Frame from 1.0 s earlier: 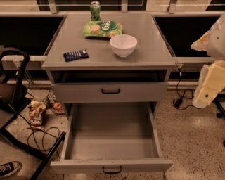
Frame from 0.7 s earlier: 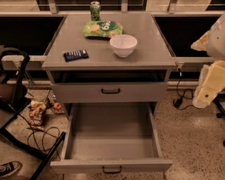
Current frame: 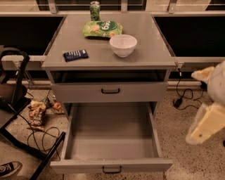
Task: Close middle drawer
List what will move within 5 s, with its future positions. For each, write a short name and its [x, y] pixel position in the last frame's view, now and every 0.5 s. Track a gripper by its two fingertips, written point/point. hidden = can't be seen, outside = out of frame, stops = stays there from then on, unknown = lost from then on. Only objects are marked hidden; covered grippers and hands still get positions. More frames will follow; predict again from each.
gray drawer with black handle: [111, 141] [111, 141] [111, 141] [111, 141] [111, 141] [111, 141] [111, 141] [111, 137] [112, 134] [112, 133] [112, 129]
robot gripper: [192, 75]/[188, 141] [190, 108]/[184, 166] [180, 142]/[183, 176] [174, 152]/[177, 179] [165, 158]/[167, 179] [153, 163]/[153, 177] [138, 165]/[136, 169] [132, 165]/[131, 167] [127, 165]/[126, 167] [124, 162]/[123, 165] [123, 154]/[123, 156]

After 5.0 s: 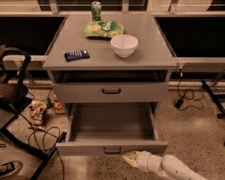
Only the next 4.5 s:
gray drawer with black handle: [112, 129] [112, 125] [112, 121] [112, 117] [112, 116] [112, 116] [112, 116] [112, 113] [112, 111] [112, 111]
robot gripper: [123, 154]/[123, 156] [125, 144]/[124, 145] [124, 134]/[124, 136] [123, 126]/[123, 128] [123, 123]/[124, 126] [124, 123]/[124, 125] [125, 122]/[122, 125] [128, 119]/[119, 132] [134, 115]/[119, 136] [129, 119]/[121, 130]

